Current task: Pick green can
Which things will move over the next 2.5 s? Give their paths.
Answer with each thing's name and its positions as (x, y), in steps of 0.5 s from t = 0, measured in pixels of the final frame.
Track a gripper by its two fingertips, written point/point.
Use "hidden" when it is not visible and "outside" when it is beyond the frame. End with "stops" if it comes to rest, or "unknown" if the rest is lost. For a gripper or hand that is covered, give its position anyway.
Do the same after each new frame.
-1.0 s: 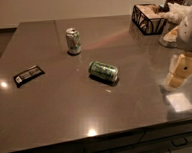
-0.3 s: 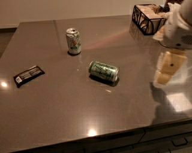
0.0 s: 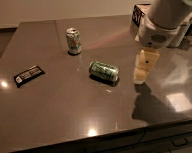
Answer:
green can: (104, 71) (104, 71) (104, 71) (104, 72) (103, 73) (104, 63)
robot gripper: (138, 83)/(139, 68) (116, 81)/(119, 67) (101, 83)/(105, 68) (97, 83)/(100, 70) (96, 79)/(98, 71) (97, 69)/(99, 61)

